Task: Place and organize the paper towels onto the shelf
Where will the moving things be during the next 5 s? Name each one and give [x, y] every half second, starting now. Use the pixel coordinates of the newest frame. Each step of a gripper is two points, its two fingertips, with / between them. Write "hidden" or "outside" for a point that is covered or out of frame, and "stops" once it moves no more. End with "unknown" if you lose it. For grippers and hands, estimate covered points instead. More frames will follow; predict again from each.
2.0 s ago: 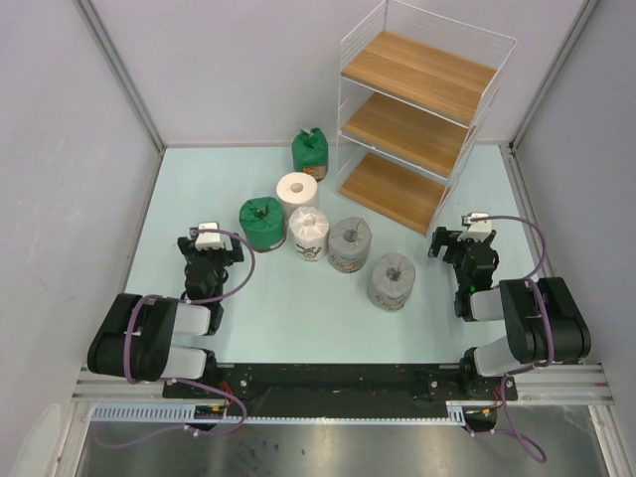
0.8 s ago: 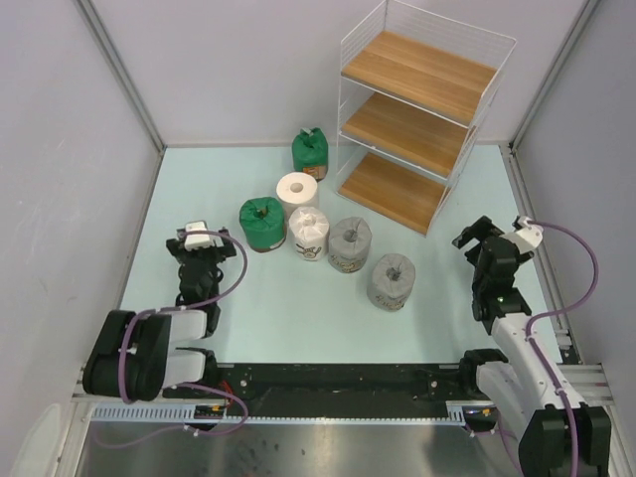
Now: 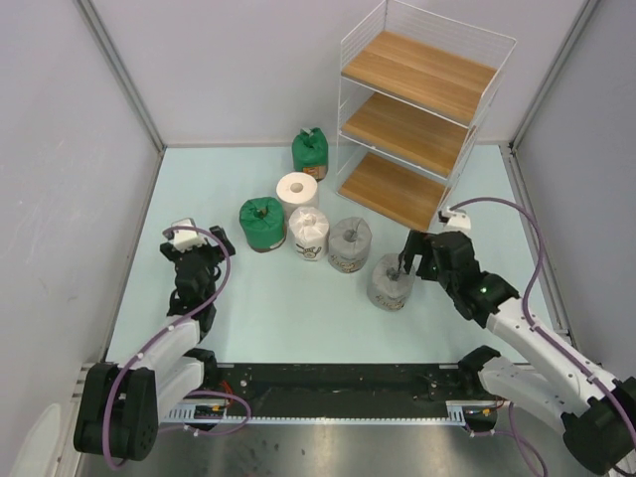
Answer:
gray wrapped paper roll: [392, 282] [392, 282] [392, 281] [401, 246] [398, 183] [412, 119] [414, 41] [416, 31] [414, 39] [414, 43] [416, 45]
robot's right gripper: [401, 256]/[434, 260] [394, 273]/[423, 273] [403, 273]/[414, 274] [416, 239]/[427, 240] [415, 173]/[428, 173] [425, 114]/[440, 114] [423, 32]/[440, 34] [429, 21]/[443, 24] [426, 30]/[439, 32] [431, 36]/[444, 39] [432, 34]/[451, 38]

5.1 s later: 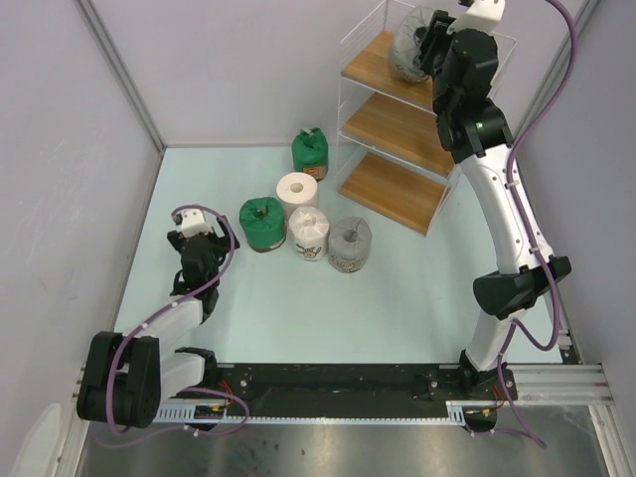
gray wrapped paper roll: [416, 45] [424, 39] [430, 35] stops
gray wrapped paper roll: [350, 244] [350, 244] [350, 244] [350, 244] [350, 245] [349, 245] [372, 207] [410, 145] [448, 82] [461, 53] [467, 57]
robot's right gripper: [429, 33]/[451, 38] [425, 25]/[450, 30] [432, 33]/[457, 41] [346, 72]/[386, 60] [340, 212]/[373, 205] [347, 230]/[379, 228] [360, 236]/[375, 236] [374, 212]/[385, 213] [465, 87]/[478, 91] [478, 51]/[491, 56] [490, 53]/[504, 59]

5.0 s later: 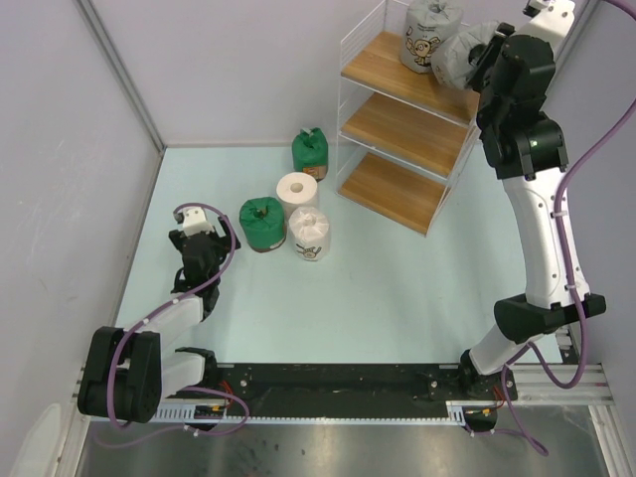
robot's right gripper: [489, 53]/[502, 59] [489, 47]/[512, 58] [482, 36]/[505, 49] outside/[507, 3] [374, 78]/[408, 72] [313, 187]/[340, 174] [313, 233]/[337, 224] [312, 230]/[336, 223] [311, 225]/[336, 219] [308, 218]/[333, 213] [310, 224]/[327, 221]

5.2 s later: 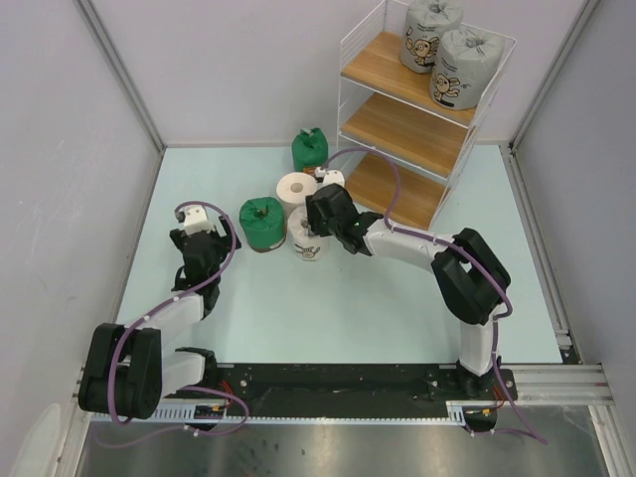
white wrapped paper roll: [308, 234] [319, 234] [350, 209] [365, 188] [374, 191] stops
robot's right gripper: [310, 224]/[325, 221] [319, 224]/[330, 222] [360, 207]/[370, 207] [367, 176]/[380, 177] [371, 175]/[390, 176] [302, 207]/[328, 199] [266, 201]/[292, 193] [273, 209]/[300, 204] [290, 193]/[317, 194] [291, 184]/[319, 185] [290, 175]/[317, 179]

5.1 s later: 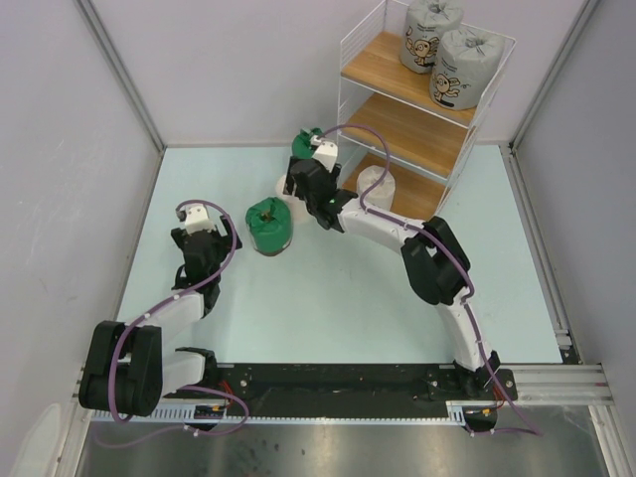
white wrapped paper roll: [375, 193] [375, 193] [375, 193] [375, 193] [375, 193] [374, 190] [372, 184] stops
unwrapped white paper roll: [297, 198] [297, 198] [298, 198] [306, 206] [338, 221] [370, 219] [393, 208] [402, 203] stops
robot's right gripper: [293, 179]/[320, 183] [302, 187]/[327, 192] [301, 186]/[322, 190] [314, 196]/[327, 197] [340, 211]/[355, 212] [386, 208]/[400, 211] [396, 198]/[410, 201] [399, 188]/[414, 192] [399, 186]/[422, 193] [374, 193]/[401, 197] [376, 250]/[403, 251]

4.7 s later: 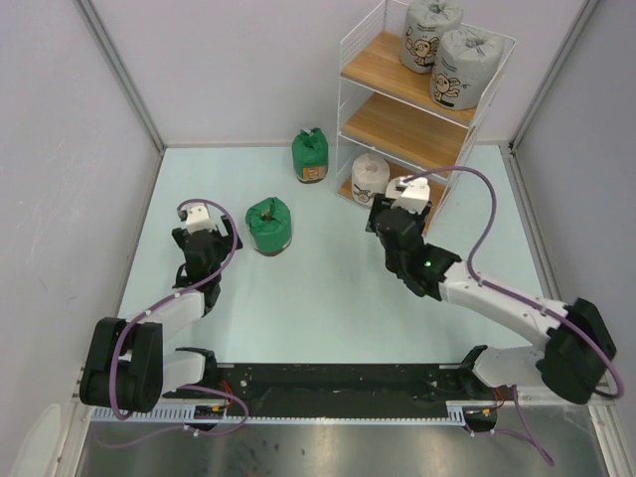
robot's left gripper: [199, 236]/[230, 227] [191, 234]/[223, 222] [199, 221]/[230, 209] [211, 219]/[242, 210] [253, 139]/[283, 135] [281, 123]/[309, 120] [282, 135]/[310, 133] [282, 149]/[309, 148] [295, 150]/[309, 149] [282, 134]/[295, 133] [275, 122]/[303, 119]
robot's right gripper: [378, 207]/[405, 211] [377, 276]/[404, 275] [392, 299]/[417, 299] [390, 308]/[414, 308] [387, 290]/[414, 290] [397, 269]/[423, 271] [404, 264]/[429, 268] [404, 263]/[429, 268] [404, 263]/[430, 268] [406, 262]/[431, 267] [408, 260]/[433, 265]

